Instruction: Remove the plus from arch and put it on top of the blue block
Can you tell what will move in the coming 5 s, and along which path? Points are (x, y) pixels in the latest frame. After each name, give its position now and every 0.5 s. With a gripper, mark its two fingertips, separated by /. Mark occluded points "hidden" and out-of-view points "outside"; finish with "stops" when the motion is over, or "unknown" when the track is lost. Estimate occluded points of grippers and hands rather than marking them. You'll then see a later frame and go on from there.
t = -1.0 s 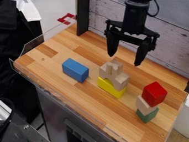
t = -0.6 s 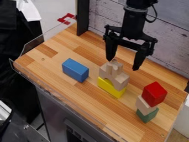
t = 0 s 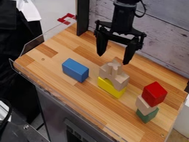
wooden plus-shaped block: (115, 68) (115, 68) (115, 68) (112, 61) (109, 54) (106, 47) (96, 51) (84, 58) (75, 59) (74, 61) (74, 63)
black robot gripper: (100, 56)/(125, 64) (101, 58)/(127, 66) (100, 62)/(126, 70) (99, 58)/(121, 65) (99, 53)/(117, 59) (98, 48)/(113, 54) (88, 53)/(102, 58) (76, 60)/(89, 64) (68, 61)/(80, 64) (66, 63)/(79, 66) (65, 66)/(80, 68)

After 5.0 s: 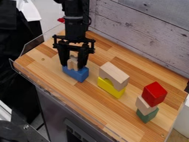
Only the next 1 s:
black robot gripper: (65, 66)/(80, 68) (71, 49)/(93, 52) (93, 33)/(117, 41)

